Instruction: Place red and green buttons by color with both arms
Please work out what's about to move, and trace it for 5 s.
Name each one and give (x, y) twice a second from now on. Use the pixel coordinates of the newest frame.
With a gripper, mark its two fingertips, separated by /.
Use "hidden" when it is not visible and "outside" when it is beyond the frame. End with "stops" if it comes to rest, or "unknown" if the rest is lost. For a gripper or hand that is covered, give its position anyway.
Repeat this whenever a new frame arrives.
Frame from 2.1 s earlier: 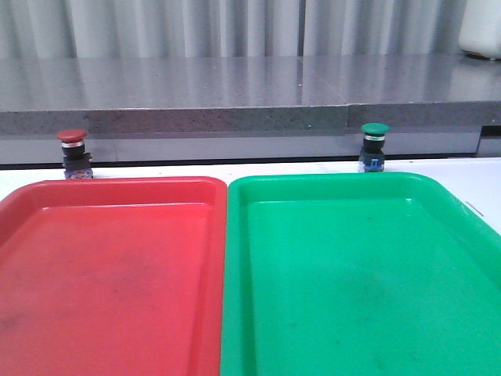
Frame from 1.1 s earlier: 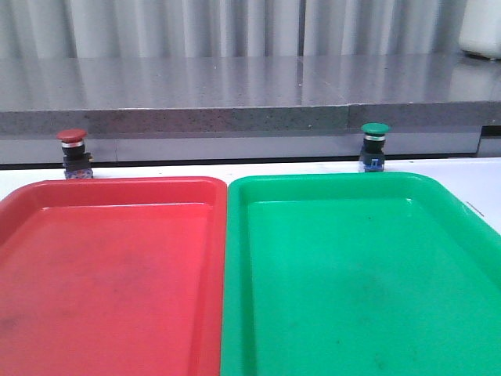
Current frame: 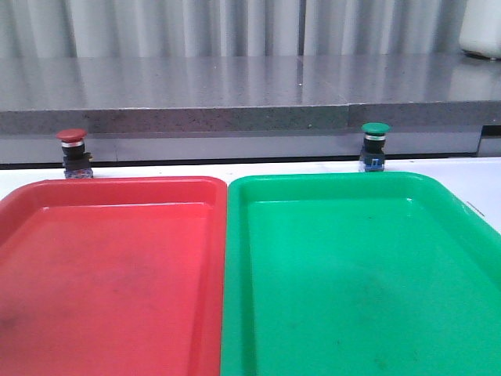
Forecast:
red push button: (75, 154) (75, 154) (75, 154) (75, 154) (75, 154) (75, 154) (58, 105) (30, 51) (38, 112) (66, 182) (95, 230)
robot's left gripper: outside outside (5, 84)/(56, 84) (39, 114)/(84, 116) (53, 132)/(95, 133) (63, 131)/(90, 132) (36, 67)/(64, 68) outside (4, 44)/(39, 44) (55, 138)/(90, 138) (100, 184)/(133, 187)

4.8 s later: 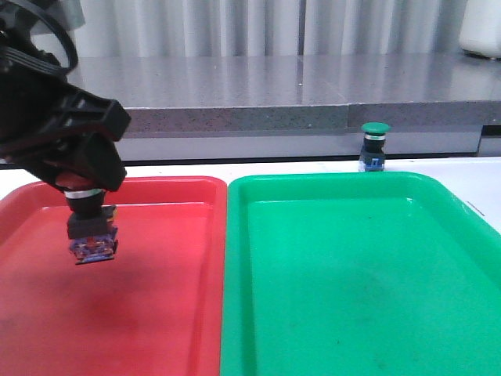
red push button: (88, 217) (99, 236) stops
robot's left gripper: (90, 166)/(123, 168) (104, 195)/(136, 198) (96, 195)/(145, 199) (43, 83)/(98, 81) outside outside stops
robot's right gripper: outside outside outside outside outside outside outside outside (447, 48)/outside (364, 110)/(406, 106) (355, 141)/(383, 138)

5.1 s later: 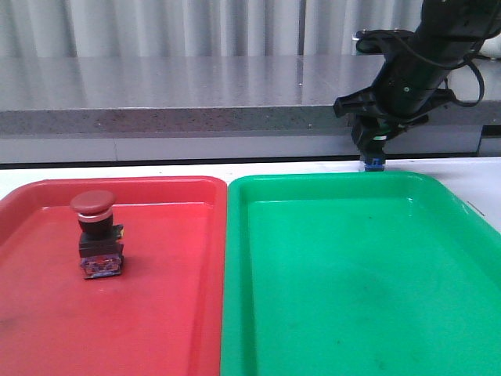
green push button: (373, 148) (378, 132) (399, 83) (407, 36) (426, 139) (424, 184) (417, 212) (415, 227) stops
robot's right gripper: (356, 139)/(381, 136) (360, 118)/(385, 116) (381, 63)/(409, 62) (386, 14)/(417, 12) (392, 114)/(426, 108) (400, 185)/(434, 179) (390, 193)/(423, 186) (387, 217)/(418, 207) (379, 220)/(424, 205) (392, 154)/(448, 139) outside

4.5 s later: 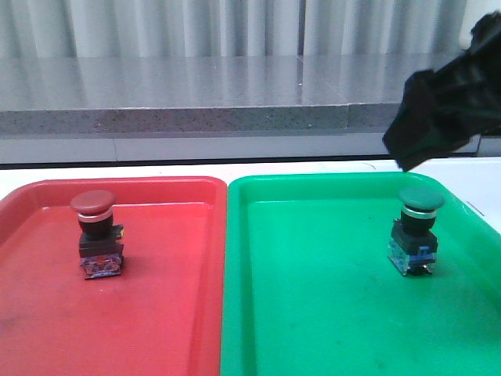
robot's right gripper: (394, 149)/(451, 134) outside outside stops

